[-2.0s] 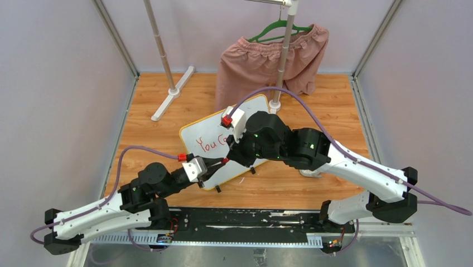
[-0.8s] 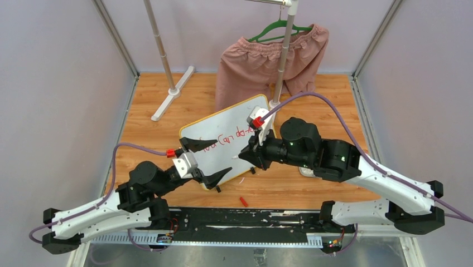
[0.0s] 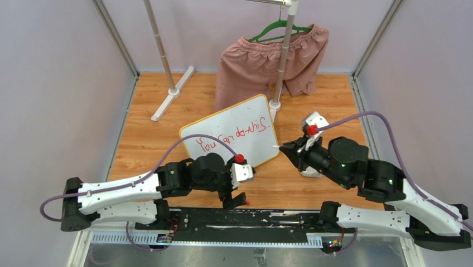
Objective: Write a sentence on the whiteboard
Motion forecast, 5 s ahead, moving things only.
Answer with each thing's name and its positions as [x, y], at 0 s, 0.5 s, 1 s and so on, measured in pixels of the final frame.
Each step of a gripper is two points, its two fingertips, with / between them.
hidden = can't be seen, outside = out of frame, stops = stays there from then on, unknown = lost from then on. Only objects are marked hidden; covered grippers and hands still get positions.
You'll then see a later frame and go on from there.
white marker pen: [290, 148] [298, 154] [301, 157] [303, 158] [304, 159] [304, 159] [304, 159] [302, 159] [291, 159] [274, 159] [258, 159]
red marker cap: [245, 201] hidden hidden hidden hidden hidden hidden hidden hidden hidden [229, 164]
robot's left gripper: [242, 177]/[247, 202] [243, 199]/[241, 207] [250, 192]/[245, 205] [249, 195]/[246, 204] [248, 198]/[246, 205] [248, 195]/[245, 205] [246, 199]/[245, 204] [245, 199]/[245, 200] [241, 184]/[241, 184] [238, 166]/[238, 167] [231, 165]/[231, 166]
robot's right gripper: [281, 145]/[282, 144] [294, 150]/[295, 149] [294, 154]/[295, 153] [296, 154]/[297, 153] [296, 155]/[297, 154] [296, 155]/[298, 154] [297, 155]/[298, 154] [297, 155]/[298, 154] [285, 156]/[286, 155] [259, 159]/[260, 158] [245, 158]/[246, 156]

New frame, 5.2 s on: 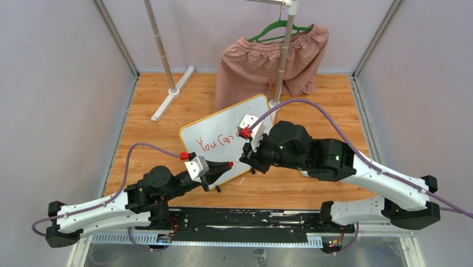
white marker pen: [251, 159] [250, 158] [248, 158] [245, 158] [241, 159] [240, 159] [238, 160] [237, 161] [236, 160] [244, 163] [260, 169]
red marker cap: [229, 164] [229, 164] [228, 164] [227, 166] [226, 168] [225, 169] [224, 169] [223, 170] [223, 170] [231, 172] [247, 176]
robot's left gripper: [230, 164]/[231, 165] [230, 164]/[231, 165] [229, 164]/[229, 165] [229, 165]/[229, 166] [228, 166]/[229, 167] [227, 167]/[228, 167] [226, 167]/[227, 168] [225, 168]/[225, 168] [223, 166]/[224, 167] [217, 148]/[230, 173] [193, 141]/[212, 157]
robot's right gripper: [241, 158]/[241, 156] [237, 158]/[238, 156] [237, 158]/[237, 156] [233, 161]/[234, 159] [230, 163]/[231, 161] [228, 165]/[228, 163] [226, 165]/[227, 163] [223, 166]/[224, 165] [223, 164]/[224, 163] [233, 171]/[234, 170] [253, 171]/[254, 170]

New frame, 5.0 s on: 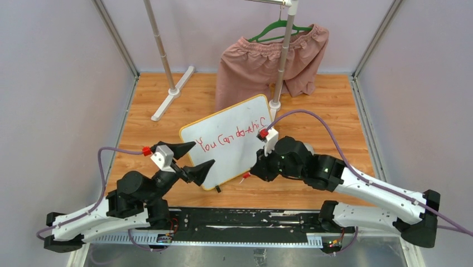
white marker pen: [259, 169] [266, 174] [269, 180] [265, 184] stops
red marker cap: [246, 176] [253, 181] [256, 186] [251, 188] stops
robot's left gripper: [196, 142]/[214, 158] [168, 137]/[187, 144] [168, 142]/[188, 148] [169, 144]/[188, 150] [168, 144]/[188, 149] [165, 144]/[186, 148] [142, 126]/[168, 125] [141, 123]/[168, 117] [145, 123]/[172, 117] [141, 123]/[166, 115] [140, 60]/[175, 54]
robot's right gripper: [251, 170]/[252, 169] [261, 173]/[262, 173] [264, 180]/[265, 180] [267, 180]/[275, 181] [271, 179]/[278, 181] [282, 170]/[290, 173] [296, 129]/[309, 130] [289, 102]/[312, 99] [302, 98]/[324, 100] [304, 102]/[327, 104] [292, 74]/[317, 73]

